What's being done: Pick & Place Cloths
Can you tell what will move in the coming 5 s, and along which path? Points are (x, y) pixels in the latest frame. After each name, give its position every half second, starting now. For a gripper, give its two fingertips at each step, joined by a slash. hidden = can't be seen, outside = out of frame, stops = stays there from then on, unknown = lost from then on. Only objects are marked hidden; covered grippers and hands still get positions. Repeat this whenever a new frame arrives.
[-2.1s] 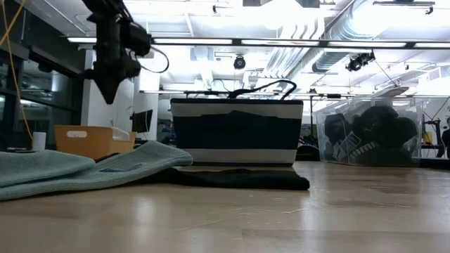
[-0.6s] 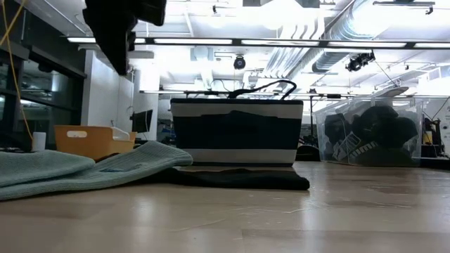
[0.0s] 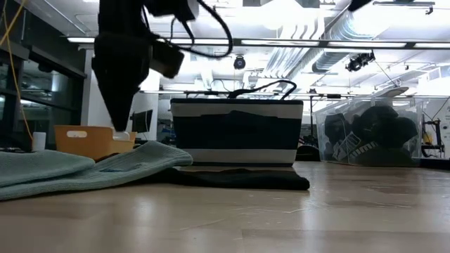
black sock: (204, 174) (200, 174) (199, 173) (179, 163) (163, 109) (159, 64) (153, 56) (134, 75) (111, 97) (110, 93) (103, 98)
pale green cloth: (81, 169) (79, 169) (79, 170) (73, 164) (71, 170) stops
robot's left gripper: (120, 127)/(121, 126) (105, 161)/(101, 168) (117, 170)/(117, 171) (113, 136)/(113, 136) (133, 48)/(133, 48) (126, 19)/(126, 19) (132, 21)/(132, 21) (117, 44)/(117, 44) (93, 62)/(93, 62) (90, 53)/(90, 53) (90, 49)/(90, 49)
robot's right gripper: outside/(353, 8) outside/(353, 15) outside/(351, 12) outside/(350, 11) outside/(349, 10) outside/(347, 10) outside/(345, 10) outside/(345, 10) outside/(343, 10) stops

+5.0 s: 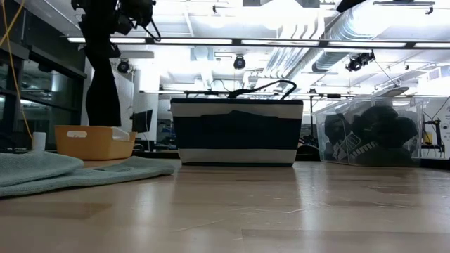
black sock: (103, 98) (102, 107) (102, 115) (101, 124) (100, 128) (99, 133) stops
robot's left gripper: (90, 49)/(90, 49) (74, 78)/(74, 78) (91, 101)/(91, 101) (97, 114)/(97, 114) (105, 123)/(105, 123) (97, 140)/(97, 140) (92, 145)/(96, 146) (87, 131)/(105, 135) (95, 121)/(112, 126) (102, 120)/(113, 124) (109, 116)/(114, 116)

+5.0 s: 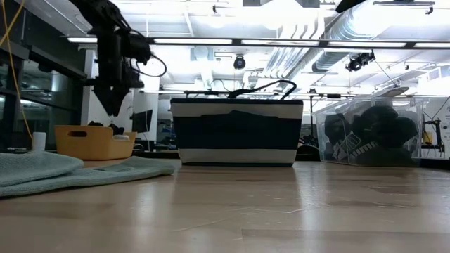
pale green cloth: (70, 173) (70, 173) (70, 173) (70, 173) (70, 173) (72, 174) (75, 177) (68, 175) (57, 139) (65, 101) (93, 96)
robot's left gripper: (109, 116)/(114, 116) (127, 96)/(128, 94) (103, 72)/(100, 68) (103, 58)/(87, 45) (84, 105)/(21, 87) (80, 166)/(12, 170) (76, 211)/(11, 226) (53, 222)/(48, 223) (53, 120)/(52, 120) (82, 80)/(81, 80) (105, 83)/(105, 83)
robot's right gripper: outside/(340, 11) outside/(342, 13) outside/(343, 13) outside/(348, 13) outside/(348, 13) outside/(349, 13) outside/(349, 13) outside/(349, 12) outside/(351, 12) outside/(350, 12) outside/(348, 9)

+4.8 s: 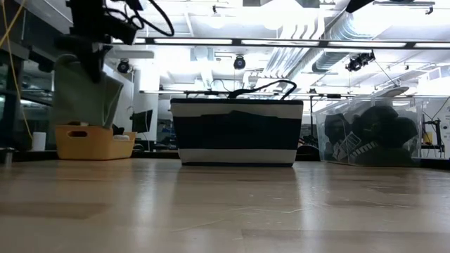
pale green cloth: (85, 94) (105, 99) (107, 101) (109, 103) (111, 103) (108, 102) (105, 112) (102, 123) (101, 131) stops
robot's left gripper: (97, 80)/(96, 81) (113, 86)/(112, 87) (117, 90)/(117, 91) (116, 91)/(116, 91) (117, 91)/(117, 91) (111, 85)/(112, 85) (100, 103)/(100, 104) (105, 121)/(105, 121) (102, 143)/(102, 143) (102, 134)/(113, 137) (111, 107)/(124, 109)
robot's right gripper: outside/(351, 11) outside (323, 10)/(323, 18) (336, 45)/(336, 45) (344, 67)/(344, 67) (344, 81)/(344, 81) stops

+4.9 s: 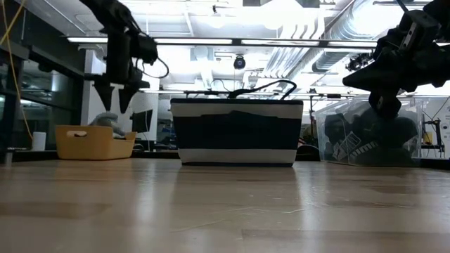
robot's left gripper: (108, 112)/(122, 114) (113, 102)/(123, 103) (117, 129)/(127, 133) (118, 128)/(122, 130) (99, 132)/(99, 132) (91, 141)/(93, 142) (85, 129)/(98, 135) (97, 114)/(110, 118) (158, 84)/(162, 76) (161, 92)/(158, 78) (130, 79)/(112, 58)

